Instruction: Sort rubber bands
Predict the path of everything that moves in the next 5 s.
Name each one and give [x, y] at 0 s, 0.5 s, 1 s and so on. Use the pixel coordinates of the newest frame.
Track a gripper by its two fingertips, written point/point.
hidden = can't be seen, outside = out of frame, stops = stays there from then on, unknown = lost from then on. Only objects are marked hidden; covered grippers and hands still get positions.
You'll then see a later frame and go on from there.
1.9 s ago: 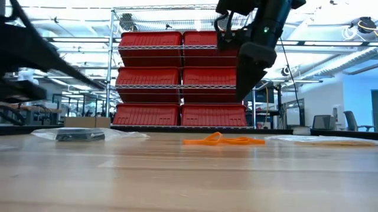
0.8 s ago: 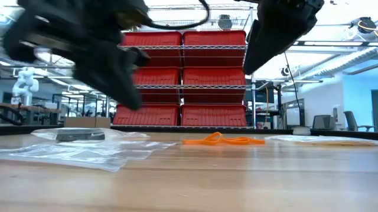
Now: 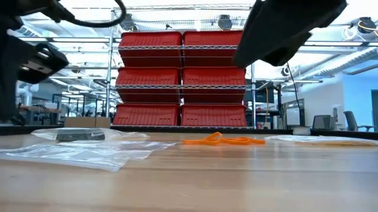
clear plastic zipper bag: [80, 153] [114, 153] [121, 153] [121, 153] [121, 152] [149, 110] [170, 77] [182, 55] [191, 41] [190, 52] [192, 61]
robot's left gripper: [13, 121]/[12, 121] [66, 153]/[65, 153] [119, 69]/[119, 69] [89, 54]/[89, 54] [83, 53]/[83, 53] [79, 21]/[79, 21] outside outside outside outside [147, 12]/[147, 12]
robot's right gripper: [230, 71]/[230, 71] [227, 63]/[227, 64] [138, 69]/[145, 79] [91, 147]/[106, 137] [98, 163]/[98, 163] [122, 79]/[122, 79] outside outside outside outside outside

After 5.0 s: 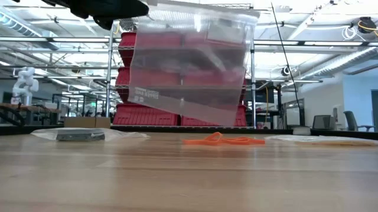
clear plastic zipper bag: [192, 61] [191, 61] [189, 64] [185, 66] [187, 70] [189, 81] [193, 88] [198, 92] [200, 94] [198, 94] [196, 94]
robot's left gripper: [147, 12]/[147, 12] [148, 12]/[148, 12] [150, 10]/[150, 10] [150, 11]/[150, 11] [154, 19]/[154, 19] [160, 41]/[160, 41] [162, 49]/[162, 49] [168, 59]/[168, 59] [171, 62]/[171, 62] stops
robot's right gripper: outside outside/[153, 0] [151, 4]/[155, 8] [154, 9]/[155, 9] [197, 29]/[197, 29] [220, 59]/[220, 59] [243, 66]/[243, 66] [259, 60]/[259, 59] [218, 63]/[219, 64] [205, 63]/[205, 63] [198, 64]/[198, 64]

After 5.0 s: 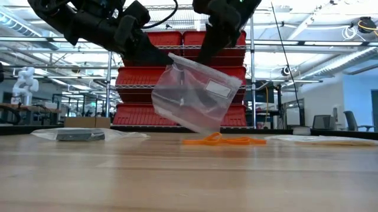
clear plastic zipper bag: [196, 94] [193, 95] [191, 97] [188, 105] [191, 112] [196, 109] [188, 106] [193, 104] [195, 105] stops
orange rubber band: [246, 140] [246, 140] [246, 140] [246, 140] [246, 140] [243, 140] [234, 138] stops
robot's left gripper: [171, 63]/[171, 63] [170, 66]/[170, 66] [170, 66]/[170, 66] [169, 77]/[169, 77] [181, 82]/[181, 82] [181, 82]/[181, 82] [185, 75]/[185, 75] [186, 71]/[186, 71] [186, 70]/[186, 70] [179, 77]/[179, 77] [174, 85]/[174, 85]
robot's right gripper: [198, 64]/[198, 64] [197, 77]/[197, 77] [190, 87]/[190, 87] [190, 98]/[190, 98] [193, 110]/[194, 110] [187, 99]/[187, 99] [176, 90]/[183, 92] [189, 99]/[189, 99] [181, 99]/[182, 100] [188, 83]/[192, 85] [230, 73]/[230, 75]

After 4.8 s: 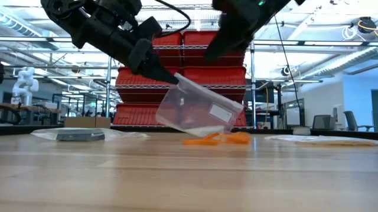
clear plastic zipper bag: [198, 107] [190, 109] [182, 111] [176, 113] [178, 112] [183, 108] [182, 105] [189, 97] [195, 89] [191, 82] [191, 80]
orange rubber band: [234, 137] [235, 138] [236, 138] [234, 133] [221, 108] [193, 87] [189, 91] [189, 85] [189, 78] [184, 72] [185, 70]
robot's left gripper: [176, 82]/[176, 82] [168, 82]/[168, 82] [159, 87]/[159, 87] [160, 88]/[160, 88] [162, 85]/[162, 85] [164, 82]/[164, 82] [167, 77]/[167, 77] [170, 72]/[170, 72] [166, 62]/[166, 62] [160, 57]/[160, 57] [160, 57]/[160, 57]
robot's right gripper: [203, 58]/[205, 61] [239, 109]/[240, 107] [237, 141]/[240, 136] [238, 142]/[238, 142] [215, 97]/[215, 97] [193, 89]/[193, 89] [189, 92]/[190, 92] [197, 61]/[200, 63] [232, 94]/[230, 96] [247, 87]/[247, 88] [221, 64]/[224, 65]

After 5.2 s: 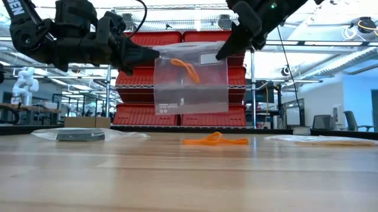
clear plastic zipper bag: [191, 79] [191, 74] [193, 74] [195, 82] [192, 92] [191, 95] [191, 96] [191, 96] [191, 97] [188, 98] [185, 98]
orange rubber band: [185, 69] [188, 67] [189, 69] [190, 84] [186, 96] [183, 100] [182, 102] [182, 102] [182, 104] [181, 105] [179, 105]
orange rubber band: [227, 141] [227, 141] [227, 141] [227, 141] [227, 141] [227, 141] [227, 141] [226, 128] [205, 73] [197, 65] [196, 78]
robot's left gripper: [160, 56]/[160, 56] [162, 51]/[162, 51] [162, 52]/[162, 52] [169, 58]/[169, 58] [167, 65]/[167, 65] [166, 68]/[166, 68] stops
robot's right gripper: [217, 59]/[217, 59] [214, 52]/[214, 52] [217, 56]/[217, 56] [210, 69]/[210, 69] [226, 73]/[227, 73] [238, 84]/[237, 88] [224, 141]/[226, 138] [224, 142]/[224, 141] [197, 56]/[197, 56] [194, 72]/[194, 72] [194, 76]/[194, 76]

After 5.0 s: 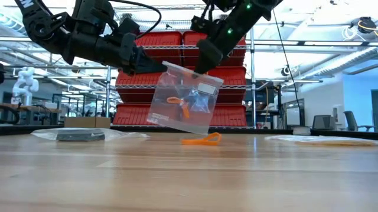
clear plastic zipper bag: [185, 98] [179, 98] [179, 98] [170, 97] [186, 93] [190, 94] [190, 97] stops
orange rubber band: [178, 105] [170, 108] [169, 111] [159, 108] [181, 109] [187, 113] [185, 116] [184, 120] stops
orange rubber band: [196, 79] [191, 98] [192, 109] [180, 112] [202, 104] [207, 105] [205, 109] [205, 112] stops
orange rubber band: [202, 140] [202, 140] [202, 140] [202, 140] [202, 140] [202, 140] [203, 140] [202, 127] [194, 66] [192, 64] [189, 84]
robot's right gripper: [194, 76]/[194, 76] [187, 85]/[189, 85] [181, 81]/[183, 81] [179, 89]/[182, 88] [184, 74]/[190, 75] [205, 57]/[206, 64] [200, 133]/[202, 132] [201, 145]/[201, 144] [186, 67]/[186, 67] [191, 65]/[191, 65] [189, 74]/[190, 73]

